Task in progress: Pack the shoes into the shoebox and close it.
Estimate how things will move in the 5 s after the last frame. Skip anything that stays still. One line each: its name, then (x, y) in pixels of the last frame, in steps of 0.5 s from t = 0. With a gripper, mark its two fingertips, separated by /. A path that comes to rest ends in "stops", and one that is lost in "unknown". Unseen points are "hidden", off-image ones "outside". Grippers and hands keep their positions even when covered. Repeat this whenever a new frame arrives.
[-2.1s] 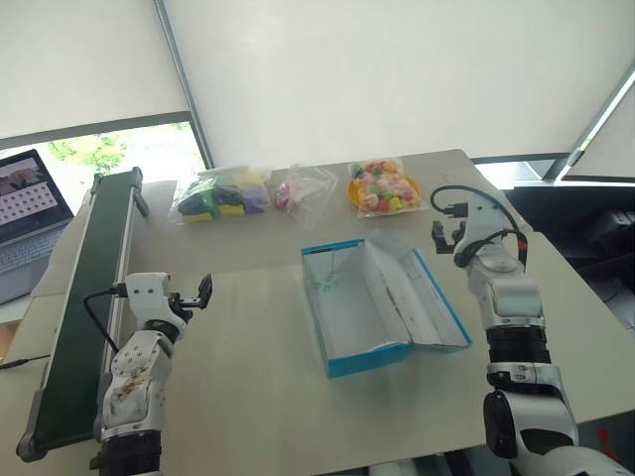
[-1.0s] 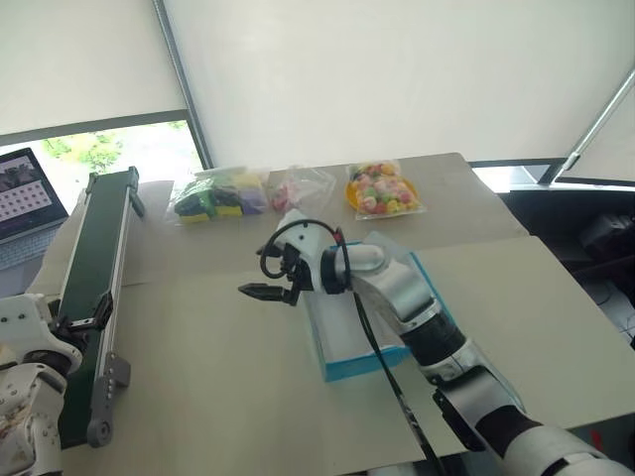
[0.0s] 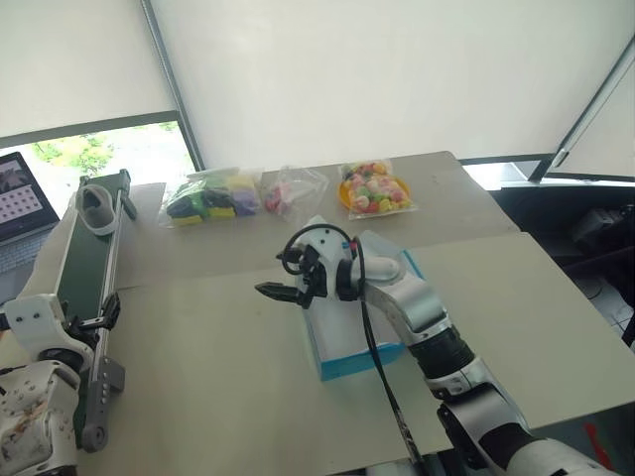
grey shoe with white sole: (97, 209) (93, 242) (88, 274) (82, 291) (102, 244) (173, 226) (244, 207) (285, 209) (329, 222) (350, 263) (353, 284)
left gripper: (63, 300)/(116, 293) (69, 307)/(117, 302) (77, 312)/(116, 312) (83, 299)/(106, 302) (100, 259)/(124, 258) (165, 240)/(191, 244) (229, 222)/(258, 230) (247, 234)/(277, 249) (257, 263)/(287, 286) (260, 267)/(290, 294) (251, 262)/(283, 287)
right gripper: (255, 287)/(276, 256) (253, 288)/(275, 258) (252, 289)/(274, 260) (250, 282)/(274, 253) (251, 252)/(278, 229) (258, 226)/(278, 212) (265, 200)/(278, 196) (294, 201)/(304, 196) (338, 209)/(345, 204) (343, 243)/(354, 233) (332, 245)/(349, 230)

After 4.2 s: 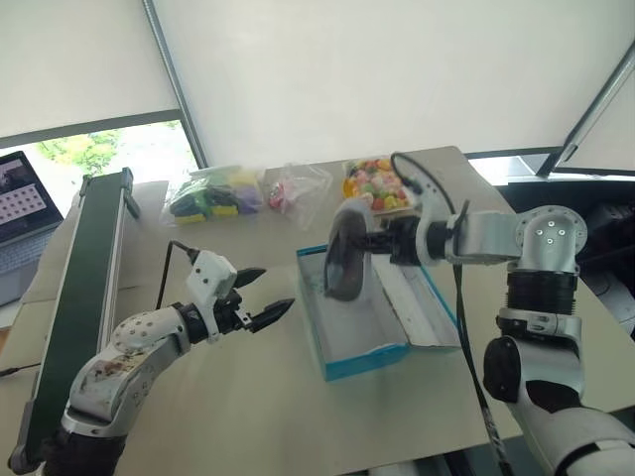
grey shoe with white sole: (348, 250) (351, 271) (354, 292) (356, 309) stops
grey shoe with white sole: hidden hidden hidden hidden hidden (52, 183) (79, 191) (94, 211) (87, 243) (79, 278) (83, 293)
left gripper: (266, 270)/(295, 298) (256, 265)/(288, 291) (247, 261)/(281, 284) (207, 244)/(249, 258) (124, 277)/(172, 280) (94, 288)/(144, 286) (92, 290)/(143, 287) (81, 298)/(130, 296) (61, 305)/(107, 301) (54, 311)/(96, 309) (61, 316)/(87, 319)
right gripper: (350, 242)/(357, 235) (339, 244)/(352, 232) (328, 246)/(347, 229) (310, 234)/(338, 216) (278, 281)/(304, 249) (262, 308)/(281, 269) (261, 319)/(275, 276) (265, 318)/(277, 275) (265, 313)/(279, 272) (262, 310)/(278, 270) (262, 300)/(280, 261)

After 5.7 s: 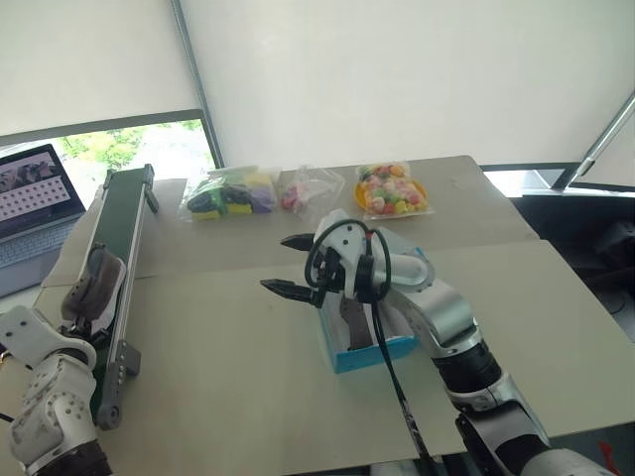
grey shoe with white sole: (356, 309) (356, 309) (356, 309) (356, 309) (356, 309) (356, 309) (356, 309) (356, 309) (356, 309) (356, 298) (356, 286)
grey shoe with white sole: (94, 290) (143, 265) (232, 215) (272, 208) (295, 213) (299, 206) (307, 197) (354, 222) (341, 278) (336, 279) (331, 279)
blue shoebox with hinged lid: (378, 299) (378, 299) (378, 299) (378, 299) (378, 299) (378, 299) (378, 299) (378, 299) (378, 299) (375, 291) (373, 282)
left gripper: (69, 315)/(85, 318) (114, 291)/(125, 295) (207, 244)/(215, 247) (244, 238)/(253, 241) (262, 243)/(272, 245) (263, 244)/(276, 243) (265, 253)/(287, 251) (267, 276)/(285, 297) (277, 290)/(294, 314) (279, 287)/(296, 313) (280, 285)/(299, 311)
right gripper: (260, 282)/(280, 242) (267, 264)/(285, 239) (277, 233)/(289, 232) (277, 221)/(289, 219) (277, 212)/(289, 209) (287, 207)/(297, 203) (302, 200)/(310, 195) (349, 219)/(355, 212) (335, 274)/(342, 264) (330, 262)/(338, 253) (325, 251)/(333, 243)

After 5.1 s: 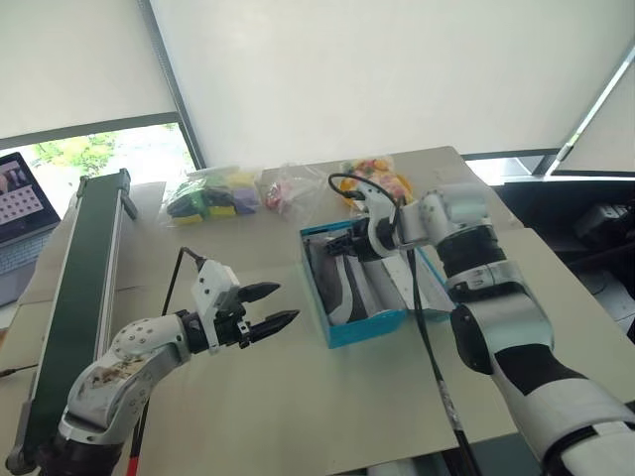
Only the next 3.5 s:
blue shoebox with hinged lid: (372, 281) (376, 279) (376, 279) (379, 274) (378, 263) (363, 264) (349, 280) (352, 280)
left gripper: (281, 285)/(300, 310) (280, 282)/(299, 307) (284, 279)/(299, 305) (292, 273)/(306, 299) (296, 269)/(309, 295) (295, 269)/(309, 296) (277, 267)/(296, 290) (237, 254)/(263, 269)
right gripper: (324, 249)/(332, 241) (350, 263)/(358, 258) (402, 353)/(413, 350) (425, 317)/(441, 313) (439, 272)/(455, 268) (395, 238)/(405, 235) (321, 227)/(332, 224) (327, 237)/(341, 232)

